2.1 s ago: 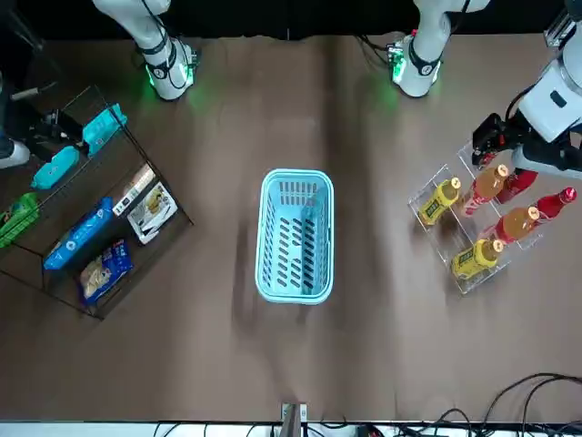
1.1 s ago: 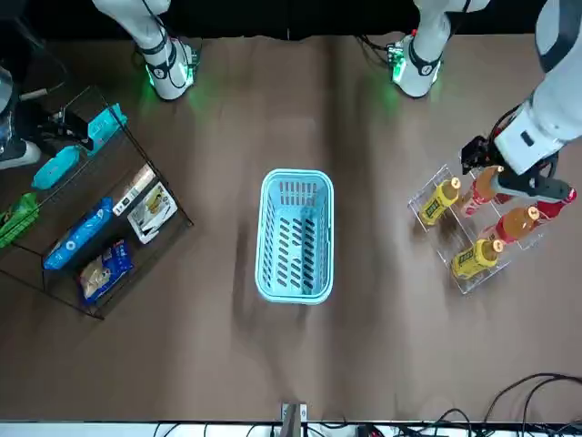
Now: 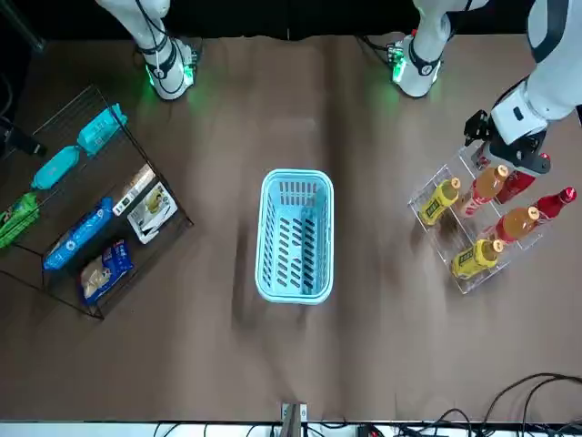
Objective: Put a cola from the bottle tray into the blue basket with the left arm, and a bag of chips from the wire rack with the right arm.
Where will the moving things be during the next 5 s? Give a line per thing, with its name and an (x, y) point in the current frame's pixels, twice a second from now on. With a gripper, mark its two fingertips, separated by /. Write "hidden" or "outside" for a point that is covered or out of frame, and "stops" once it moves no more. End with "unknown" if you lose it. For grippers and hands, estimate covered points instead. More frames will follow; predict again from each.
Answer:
teal chip bag: (55, 168) (55, 168) (55, 168) (56, 168) (56, 168) (56, 168) (54, 167) (44, 162) (53, 150) (119, 145) (210, 173)
left gripper: (40, 156)/(45, 147) (43, 161)/(52, 152) (47, 167)/(59, 157) (49, 171)/(64, 161) (49, 172)/(63, 162) (50, 173)/(62, 162) (47, 171)/(59, 160) (37, 162)/(49, 153) (47, 146)/(57, 139) (115, 138)/(124, 131) (208, 166)/(217, 159)
right gripper: (467, 142)/(482, 156) (473, 134)/(492, 152) (480, 126)/(503, 149) (488, 121)/(513, 148) (498, 131)/(525, 159) (507, 141)/(537, 171) (516, 149)/(547, 180) (522, 151)/(550, 184) (523, 150)/(548, 183) (522, 151)/(544, 179) (525, 153)/(543, 177)

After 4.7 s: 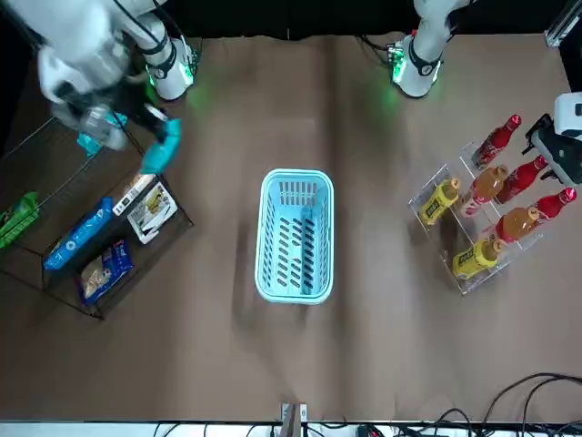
teal chip bag: (162, 147) (247, 195) (275, 219) (293, 234) (299, 242) (305, 250) stops
red cola bottle: (520, 179) (520, 179) (520, 179) (522, 178) (532, 164) (542, 151) (504, 150) (443, 154) (398, 163) (362, 174) (325, 185)
left gripper: (159, 139)/(167, 132) (246, 188)/(256, 180) (272, 212)/(282, 204) (282, 226)/(291, 218) (228, 215)/(234, 204) (174, 203)/(178, 189) (130, 193)/(131, 179) (91, 183)/(89, 171) (79, 177)/(77, 165) (80, 172)/(79, 159) (82, 167)/(80, 154)
right gripper: (523, 153)/(542, 178) (528, 154)/(544, 177) (530, 156)/(542, 174) (536, 156)/(544, 168) (549, 140)/(558, 152) (563, 124)/(572, 136) (519, 125)/(528, 135) (445, 136)/(456, 141) (396, 146)/(407, 149) (358, 156)/(369, 159) (320, 166)/(332, 169)

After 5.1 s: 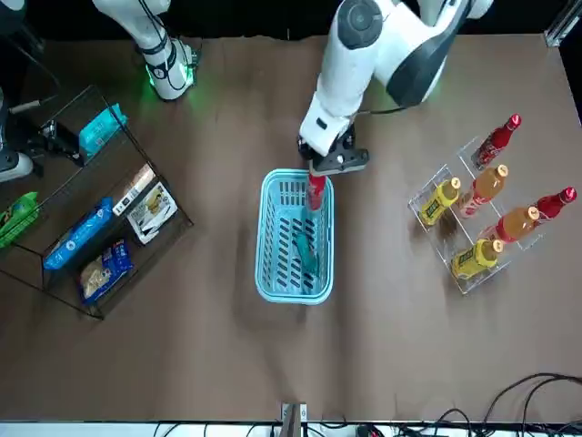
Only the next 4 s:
teal chip bag: (306, 252) (306, 252) (306, 252) (301, 255) (293, 258) (288, 260) stops
red cola bottle: (316, 188) (303, 208) (300, 213) (300, 212) (301, 210) stops
left gripper: (83, 166)/(81, 152) (85, 164)/(83, 150) (87, 161)/(85, 147) (88, 160)/(86, 147) (88, 160)/(86, 147) (89, 160)/(86, 147) (89, 160)/(86, 147) (92, 156)/(89, 142) (93, 156)/(90, 142)
right gripper: (310, 168)/(322, 171) (298, 188)/(309, 190) (294, 195)/(306, 197) (294, 195)/(306, 197) (294, 194)/(308, 196) (293, 199)/(310, 202) (303, 214)/(327, 222) (366, 217)/(388, 228) (412, 171)/(434, 181)

